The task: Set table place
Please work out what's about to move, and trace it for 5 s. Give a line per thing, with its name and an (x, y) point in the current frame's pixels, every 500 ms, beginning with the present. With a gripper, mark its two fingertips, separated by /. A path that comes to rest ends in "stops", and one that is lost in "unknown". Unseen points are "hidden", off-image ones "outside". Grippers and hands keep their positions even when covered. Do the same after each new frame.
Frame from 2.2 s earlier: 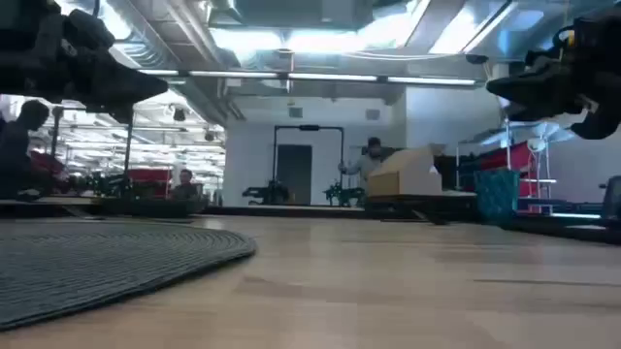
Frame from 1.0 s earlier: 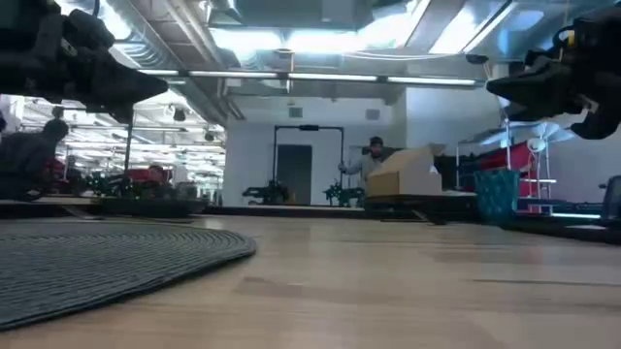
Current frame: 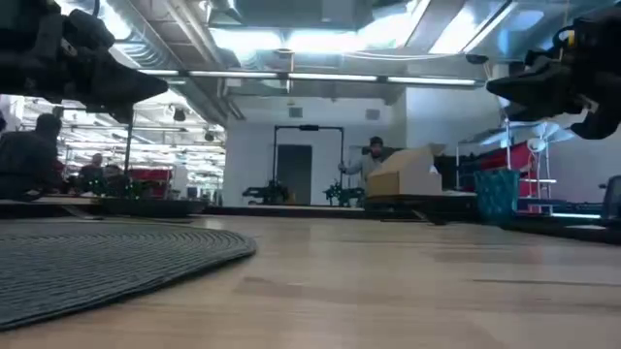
left gripper: (168, 87)/(165, 83) (168, 87)/(165, 83) (168, 78)/(165, 73) (162, 34)/(160, 28) (180, 63)/(178, 58) (240, 66)/(236, 60) (303, 97)/(303, 90) (379, 125)/(381, 120) (431, 136)/(434, 130) (458, 122)/(462, 115) (487, 120)/(491, 113)

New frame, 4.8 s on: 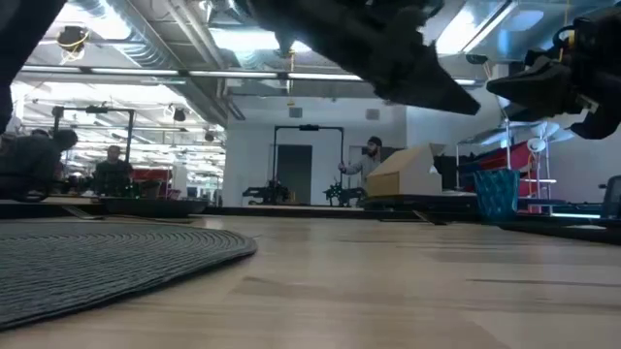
left gripper: (475, 113)/(478, 107) (505, 130)/(509, 124) (534, 118)/(536, 111) (543, 115)/(545, 109) (533, 128)/(537, 121) (526, 130)/(530, 123) (534, 121)/(538, 114) (541, 96)/(543, 89) (534, 98)/(537, 91) (527, 99)/(530, 93) (515, 124)/(518, 117)
right gripper: (486, 88)/(488, 83) (486, 88)/(488, 83) (486, 88)/(488, 83) (486, 88)/(488, 83) (487, 85)/(489, 80) (488, 79)/(490, 74) (490, 63)/(492, 58) (519, 15)/(522, 10) (526, 17)/(529, 11) (532, 19)/(535, 13) (510, 158)/(514, 155)

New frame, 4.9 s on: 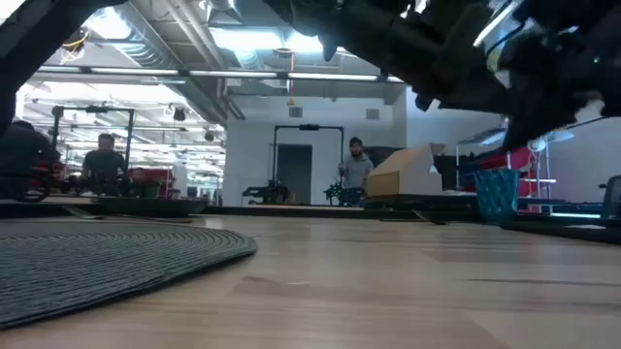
black cloth napkin: (569, 231) (569, 231) (569, 231) (569, 231) (567, 231) (559, 232) (551, 232) (551, 232) (552, 232) (554, 234) (554, 239)
left gripper: (524, 116)/(527, 110) (479, 153)/(483, 149) (403, 168)/(408, 166) (361, 163)/(366, 161) (315, 165)/(320, 163) (288, 172)/(293, 170) (281, 176)/(285, 174) (282, 175)/(286, 173) stops
right gripper: (504, 149)/(507, 146) (537, 192)/(541, 190) (556, 201)/(561, 200) (565, 216)/(570, 214) (559, 225)/(564, 223) (527, 225)/(532, 224) (501, 209)/(506, 208) (546, 197)/(551, 195) outside outside (607, 255)/(615, 254)

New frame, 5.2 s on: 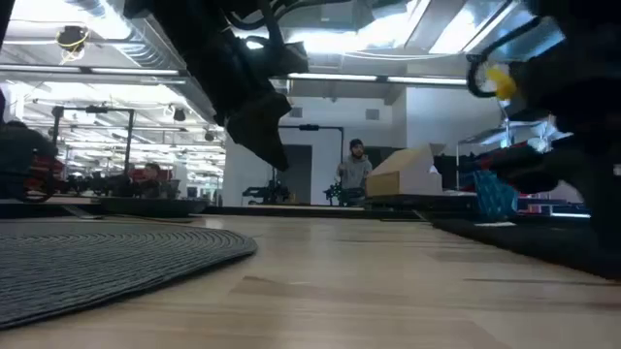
black cloth napkin: (553, 242) (551, 247) (551, 247) (548, 248) (532, 250) (527, 250) stops
left gripper: (282, 172)/(288, 169) (282, 172)/(288, 169) (279, 172)/(285, 169) (274, 174)/(280, 171) (274, 174)/(279, 171) (270, 175)/(275, 172) (265, 177)/(270, 174) (261, 177)/(267, 174) (257, 177)/(263, 174) stops
right gripper: (607, 255)/(615, 254) (527, 188)/(534, 186) (467, 206)/(472, 205) (459, 226)/(465, 225) (430, 230)/(437, 229) (393, 183)/(399, 183) outside outside outside outside outside

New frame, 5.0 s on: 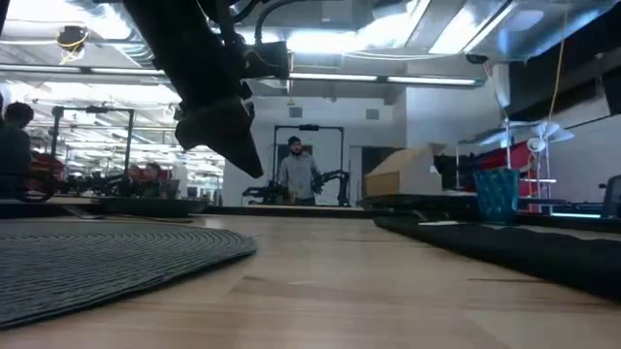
black cloth napkin: (526, 249) (526, 249) (528, 247) (529, 223) (520, 153) (495, 143) (454, 141) (436, 151) (419, 170) (262, 182) (274, 145)
left gripper: (255, 177)/(262, 174) (255, 178)/(262, 175) (255, 178)/(262, 175) (255, 178)/(262, 175) (253, 177)/(260, 174) (250, 176)/(258, 173) (247, 175)/(255, 171) (231, 122)/(238, 117) (211, 38)/(216, 32) (183, 21)/(188, 15) (153, 16)/(158, 11)
right gripper: outside outside outside outside (524, 48)/(520, 41) (476, 26)/(472, 19) (431, 25)/(428, 18) (393, 53)/(389, 46) (353, 80)/(349, 72) (223, 87)/(219, 80) (244, 27)/(242, 19)

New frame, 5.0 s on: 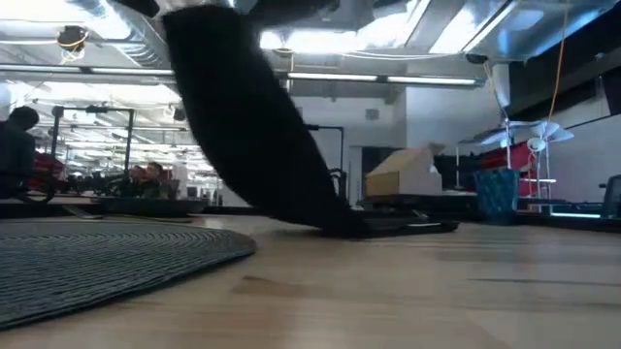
black cloth napkin: (274, 145) (290, 155) (307, 174) (339, 182) (371, 193) (388, 201) (390, 209) (382, 221) stops
left gripper: (153, 16)/(158, 11) (151, 15)/(157, 8) (152, 15)/(158, 9) (152, 16)/(158, 9) (152, 16)/(158, 10) (152, 16)/(158, 10) (152, 16)/(158, 10) (152, 16)/(158, 10) (152, 16)/(158, 10) (174, 52)/(180, 47) (193, 83)/(199, 78)
right gripper: (244, 27)/(242, 19) (309, 60)/(306, 53) (359, 106)/(356, 100) (403, 124)/(399, 118) (439, 147)/(434, 141) (455, 167)/(450, 161) (461, 174)/(451, 169) (470, 175)/(447, 174) (465, 172)/(440, 172) (435, 117)/(426, 113) (470, 71)/(458, 66)

